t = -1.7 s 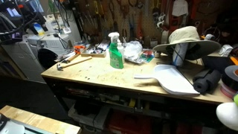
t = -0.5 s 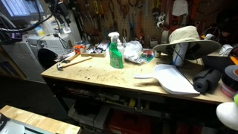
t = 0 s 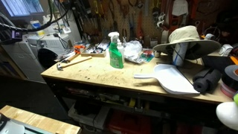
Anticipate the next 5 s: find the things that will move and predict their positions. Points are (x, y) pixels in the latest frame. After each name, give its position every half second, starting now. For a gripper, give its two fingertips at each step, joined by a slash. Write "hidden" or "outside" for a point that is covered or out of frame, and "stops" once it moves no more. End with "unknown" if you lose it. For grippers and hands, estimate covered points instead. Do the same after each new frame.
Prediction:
beige wide-brimmed hat: (187, 44) (187, 44) (187, 44) (187, 44) (187, 44) (187, 44) (187, 44) (187, 44) (187, 43) (188, 42) (188, 36)
gripper: (91, 18)/(87, 15) (114, 19)/(110, 14) (115, 17)/(111, 12) (133, 28)/(133, 20) (154, 35)/(157, 23) (169, 43)/(170, 31) (170, 44)/(170, 32) (173, 49)/(173, 38) (174, 47)/(173, 41) (175, 37)/(175, 36) (175, 26)/(175, 25)

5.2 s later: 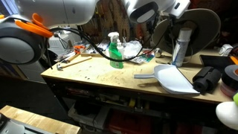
beige wide-brimmed hat: (187, 33) (184, 29) (187, 24) (190, 20) (196, 15) (205, 11) (200, 5) (188, 1) (177, 2) (166, 0) (155, 2)
gripper: (173, 22)/(173, 21) (170, 17)/(170, 16) (165, 16)/(165, 16) (168, 11)/(168, 10) outside outside outside outside outside outside outside

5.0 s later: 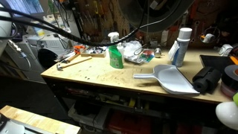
beige wide-brimmed hat: (155, 2) (142, 2) (129, 2) (99, 1) (86, 7) (80, 17) (84, 27) (92, 32) (98, 35) (102, 38) (105, 43)
gripper: outside outside outside outside outside outside (91, 6)/(91, 6) (99, 15)/(98, 15) (105, 20)/(104, 20) (111, 26)/(111, 26) (113, 35)/(113, 35)

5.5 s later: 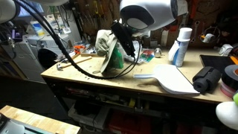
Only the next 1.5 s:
gripper: (114, 41)/(111, 36) (118, 29)/(107, 17) (117, 21)/(101, 11) (106, 20)/(87, 16)

